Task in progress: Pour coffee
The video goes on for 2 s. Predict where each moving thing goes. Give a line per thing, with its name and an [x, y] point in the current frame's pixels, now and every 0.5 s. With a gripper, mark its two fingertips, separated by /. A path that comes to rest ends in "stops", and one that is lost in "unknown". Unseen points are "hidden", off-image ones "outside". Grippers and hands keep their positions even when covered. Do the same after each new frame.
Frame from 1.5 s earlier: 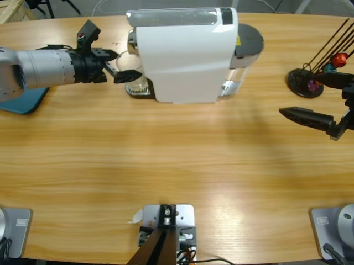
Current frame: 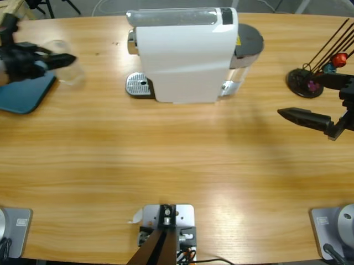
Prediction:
clear glass cup: [63, 62] [24, 71] [19, 71] stops
robot's left gripper: [49, 54]/[62, 58] outside/[11, 67] outside/[25, 63] outside/[21, 66] [25, 55]/[48, 63]

